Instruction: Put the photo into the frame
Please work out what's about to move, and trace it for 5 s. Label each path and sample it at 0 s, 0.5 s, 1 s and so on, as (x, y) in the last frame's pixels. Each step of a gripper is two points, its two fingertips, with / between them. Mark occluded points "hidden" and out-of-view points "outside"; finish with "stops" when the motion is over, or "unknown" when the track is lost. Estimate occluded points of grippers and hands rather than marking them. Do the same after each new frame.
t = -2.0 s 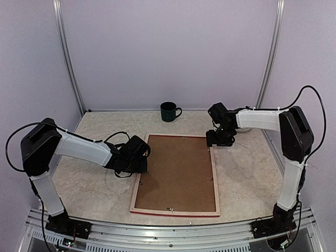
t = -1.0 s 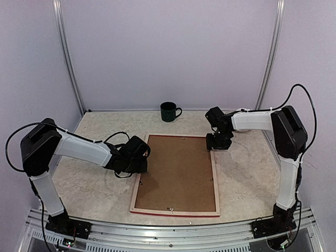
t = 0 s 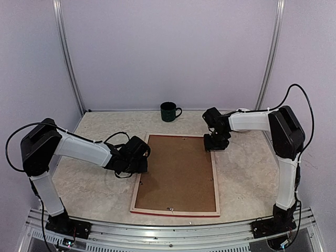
robot's right gripper: (206, 149)/(215, 149) (199, 137)/(215, 132) (190, 139)/(203, 130) (189, 141)/(199, 132) (188, 140)/(198, 132) (190, 139)/(199, 132) (190, 139)/(199, 132) (190, 140)/(199, 133) (190, 139)/(197, 135) (191, 139)/(198, 134) (192, 139)/(201, 134)

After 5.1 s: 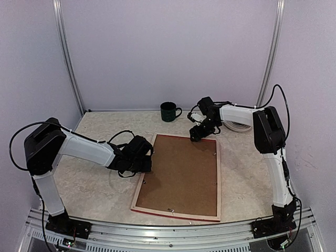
red wooden picture frame: (181, 176) (181, 176) (181, 176) (181, 176) (181, 176) (180, 176) (180, 176) (180, 176) (177, 172) (173, 167) (169, 169)
robot's left gripper: (146, 164)/(148, 164) (146, 164)/(148, 165) (146, 165)/(148, 165) (146, 165)/(148, 165) (145, 164)/(147, 164) (141, 162)/(149, 162) (125, 167)/(144, 167) (124, 190)/(140, 194) (129, 189)/(136, 190) (125, 166)/(131, 167) (123, 151)/(129, 151)
robot's right gripper: (192, 139)/(201, 134) (191, 138)/(203, 131) (191, 138)/(202, 132) (194, 139)/(201, 134) (193, 139)/(201, 134) (191, 137)/(200, 133) (198, 141)/(209, 137) (199, 141)/(210, 136) (200, 141)/(211, 136) (201, 144)/(213, 140) (203, 151)/(214, 148)

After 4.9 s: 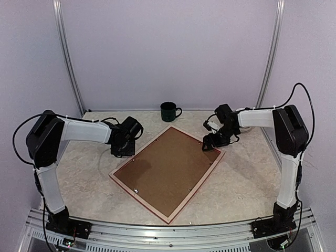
robot's left gripper: (123, 151)/(128, 151) (118, 161)/(129, 161) (117, 183)/(132, 186) (118, 189)/(136, 191) (120, 190)/(137, 191) (121, 189)/(135, 190) (122, 188)/(133, 189) (122, 185)/(134, 185) (119, 177)/(131, 177) (120, 178)/(128, 178) (120, 182)/(130, 182)
robot's right gripper: (202, 150)/(214, 147) (203, 141)/(215, 138) (194, 145)/(207, 139) (195, 146)/(208, 139) (195, 146)/(208, 140) (196, 146)/(209, 140) (205, 143)/(218, 138) (202, 147)/(214, 145) (207, 157)/(219, 157) (210, 160)/(222, 160) (210, 160)/(222, 160)

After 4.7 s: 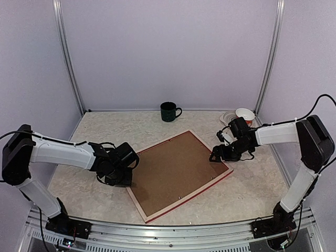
red wooden picture frame: (171, 171) (171, 171) (171, 171) (171, 171) (171, 171) (171, 171) (171, 171) (171, 171) (165, 167) (163, 165) (166, 165)
robot's left gripper: (120, 181)/(130, 181) (120, 183)/(130, 183) (121, 183)/(131, 183) (122, 183)/(129, 183) (120, 182)/(132, 182) (111, 161)/(131, 159) (118, 153)/(137, 149) (124, 156)/(142, 152) (125, 159)/(143, 155) (119, 143)/(137, 137) (118, 152)/(135, 148)
robot's right gripper: (210, 160)/(222, 160) (209, 160)/(222, 160) (209, 161)/(221, 160) (208, 161)/(221, 160) (208, 161)/(221, 160) (210, 148)/(226, 148) (213, 168)/(228, 172) (206, 182)/(222, 187) (195, 170)/(211, 176) (196, 166)/(211, 173) (192, 170)/(207, 177)

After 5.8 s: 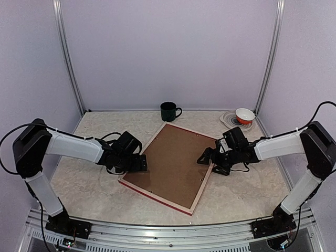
red wooden picture frame: (174, 164) (183, 166) (188, 167) (188, 167) (192, 167) (199, 167) stops
robot's left gripper: (128, 168)/(147, 166) (143, 178)/(161, 178) (148, 178)/(164, 177) (142, 177)/(158, 176) (152, 180)/(168, 180) (156, 181)/(170, 182) (121, 164)/(137, 160) (116, 172)/(132, 168) (116, 175)/(132, 170) (120, 174)/(136, 169) (133, 171)/(147, 163)
robot's right gripper: (197, 162)/(211, 170) (208, 157)/(222, 165) (213, 155)/(229, 160) (217, 144)/(235, 147) (193, 140)/(211, 141) (173, 148)/(190, 147) (153, 158)/(169, 156) (157, 163)/(167, 161) (161, 163)/(164, 162) (162, 163)/(164, 163) (163, 165)/(165, 165)

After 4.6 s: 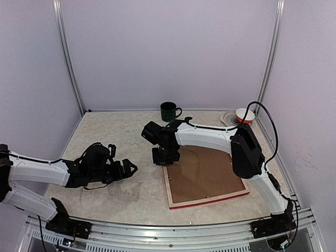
red wooden picture frame: (198, 166) (200, 167) (198, 168) (197, 168) (198, 169) (197, 168) (196, 166) (194, 162) (193, 156) (201, 149) (212, 138)
robot's left gripper: (121, 174)/(137, 168) (135, 171)/(148, 162) (148, 160)/(157, 150) (156, 158)/(160, 150) (161, 152)/(162, 150) (159, 152)/(161, 149) (158, 149)/(160, 145) (157, 145)/(160, 141) (157, 133)/(161, 124) (139, 117)/(143, 101) (126, 132)/(134, 116)
robot's right gripper: (162, 163)/(164, 163) (162, 164)/(164, 164) (159, 166)/(161, 166) (158, 167)/(160, 166) (160, 169)/(163, 168) (148, 174)/(167, 164) (159, 188)/(177, 174) (165, 181)/(173, 173) (172, 164)/(178, 160) (184, 146)/(190, 142) (217, 127)/(223, 126)

